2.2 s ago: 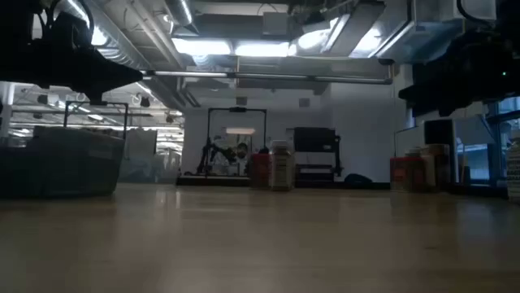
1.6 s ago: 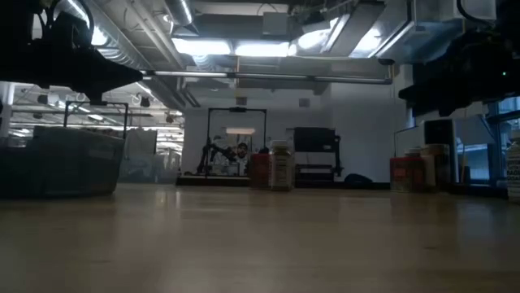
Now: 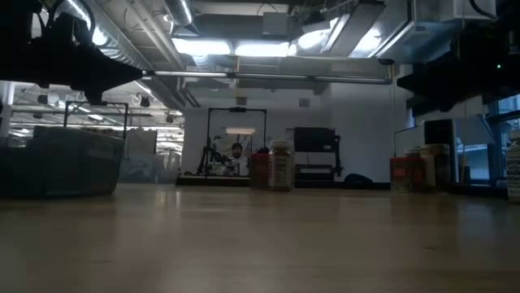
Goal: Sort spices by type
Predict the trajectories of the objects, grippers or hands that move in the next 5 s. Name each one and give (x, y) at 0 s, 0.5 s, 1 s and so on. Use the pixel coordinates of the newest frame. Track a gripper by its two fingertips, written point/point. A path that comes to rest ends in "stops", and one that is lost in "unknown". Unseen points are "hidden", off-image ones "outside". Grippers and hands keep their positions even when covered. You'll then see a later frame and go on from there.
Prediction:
white-capped labelled bottle: (281, 166) (281, 166) (281, 166) (281, 166) (281, 166) (281, 166) (280, 166) (273, 165) (255, 160) (238, 156) (238, 161)
robot's left gripper: (141, 76)/(141, 76) (142, 61)/(142, 61) (146, 66)/(146, 66) (147, 66)/(147, 66) (147, 67)/(147, 67) (147, 68)/(147, 68) (147, 67)/(147, 67) (147, 68)/(147, 67) (148, 73)/(148, 73) (149, 79)/(149, 79) (150, 79)/(149, 77)
robot's right gripper: (397, 83)/(397, 83) (371, 81)/(371, 82) (319, 91)/(319, 91) (280, 119)/(289, 119) (278, 130)/(289, 130) (274, 148)/(284, 147) (272, 147)/(280, 147) (266, 149)/(271, 148) (243, 126)/(244, 130) (236, 134)/(236, 138) (238, 128)/(238, 134)

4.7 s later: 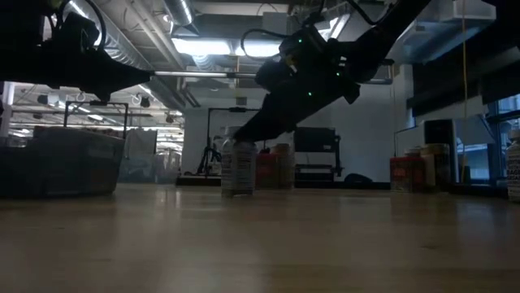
white-capped labelled bottle: (238, 161) (238, 161) (238, 161) (238, 161) (238, 161) (236, 158) (226, 140) (217, 122) (187, 112) (164, 123) (155, 146)
robot's left gripper: (150, 80)/(149, 80) (152, 77)/(151, 70) (187, 77)/(188, 66) (233, 72)/(236, 62) (238, 98)/(244, 92) (242, 128)/(252, 125) (244, 139)/(252, 137) (235, 113)/(242, 109) (181, 81)/(192, 84) (162, 106)/(174, 110) (153, 130)/(166, 132)
robot's right gripper: (236, 137)/(236, 142) (265, 95)/(261, 106) (320, 120)/(314, 124) (334, 151)/(329, 152) (328, 146)/(326, 148) (324, 141)/(323, 143) stops

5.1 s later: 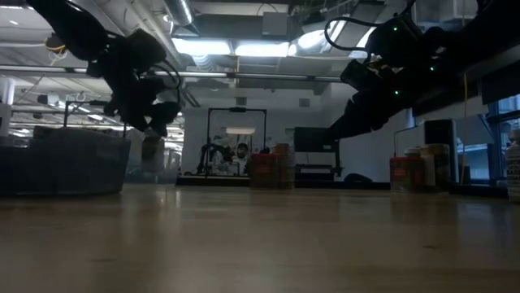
white-capped labelled bottle: (153, 151) (156, 160) stops
robot's left gripper: (151, 133)/(164, 135) (155, 143)/(168, 145) (155, 134)/(171, 138) (176, 99)/(188, 97) (203, 95)/(208, 87) (208, 121)/(211, 116) (206, 128)/(210, 124) stops
robot's right gripper: (320, 140)/(323, 140) (320, 139)/(323, 140) (321, 140)/(323, 141) (320, 140)/(323, 140) (317, 135)/(320, 136) (308, 122)/(314, 124) (299, 115)/(307, 117) (283, 118)/(291, 119) (284, 125)/(294, 125) (282, 125)/(294, 125) (277, 128)/(290, 128)

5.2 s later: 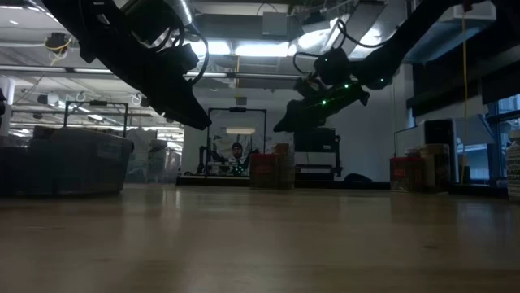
brown spice jar: (283, 166) (283, 166) (284, 166) (284, 166) (288, 165) (292, 148) (260, 150) (245, 158) stops
robot's left gripper: (204, 128)/(210, 126) (204, 128)/(210, 126) (205, 128)/(210, 126) (205, 128)/(210, 126) (205, 127)/(210, 126) (204, 129)/(208, 127) (202, 130)/(207, 127) (200, 133)/(204, 131) (200, 133)/(204, 130) (201, 131)/(206, 128) (222, 98)/(226, 90)
robot's right gripper: (274, 130)/(287, 132) (275, 142)/(289, 140) (275, 145)/(289, 143) (276, 153)/(290, 149) (280, 149)/(290, 146) (279, 127)/(284, 128) (251, 126)/(253, 128) (233, 140)/(238, 141) (260, 117)/(260, 120) (323, 130)/(317, 132) (326, 151)/(324, 149)

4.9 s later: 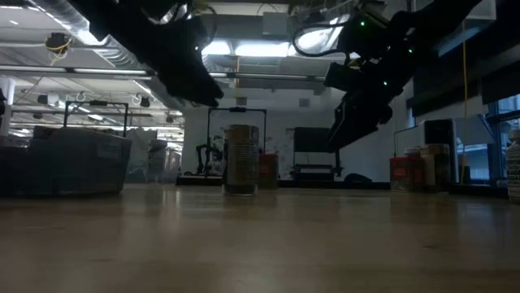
brown spice jar: (241, 160) (241, 160) (242, 160) (242, 160) (243, 160) (243, 160) (240, 157) (212, 129) (131, 86) (77, 128) (67, 155)
robot's left gripper: (218, 105)/(222, 97) (231, 84)/(234, 75) (244, 116)/(253, 114) (246, 130)/(255, 128) (246, 120)/(255, 116) (242, 135)/(251, 131) (247, 141)/(254, 138) (223, 107)/(227, 103) (131, 68)/(131, 50) (83, 108)/(90, 103) (85, 130)/(96, 133)
robot's right gripper: (327, 152)/(324, 149) (325, 150)/(324, 148) (323, 149)/(322, 147) (320, 148)/(319, 146) (319, 148)/(318, 146) (318, 148)/(318, 146) (318, 148)/(318, 146) (318, 148)/(318, 146) (317, 147)/(317, 145) (313, 143)/(314, 143) (311, 143)/(312, 142)

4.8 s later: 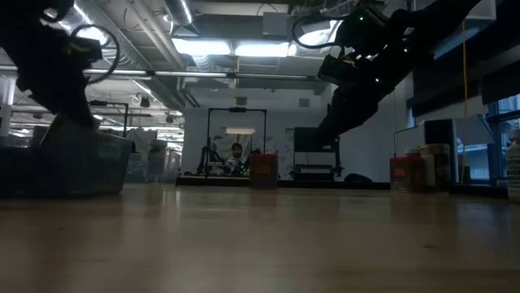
brown spice jar: (65, 154) (69, 156) (49, 153) (41, 151) stops
red spice tin: (263, 171) (263, 171) (263, 171) (263, 171) (263, 171) (263, 171) (263, 171) (263, 171) (265, 169) (250, 160) (219, 162)
robot's left gripper: (81, 126)/(92, 127) (85, 131)/(97, 133) (83, 128)/(95, 126) (152, 57)/(157, 38) (186, 94)/(196, 89) (191, 110)/(200, 107) (186, 110)/(193, 108) (187, 111)/(194, 106) (189, 109)/(197, 103) (190, 119)/(196, 109) (176, 131)/(171, 114)
robot's right gripper: (312, 142)/(313, 141) (311, 142)/(312, 141) (311, 143)/(312, 142) (313, 123)/(318, 124) (350, 120)/(363, 120) (309, 128)/(318, 131) (273, 143)/(281, 144) (258, 160)/(265, 161) (263, 169)/(265, 169) (249, 157)/(245, 158) (220, 161)/(212, 161)

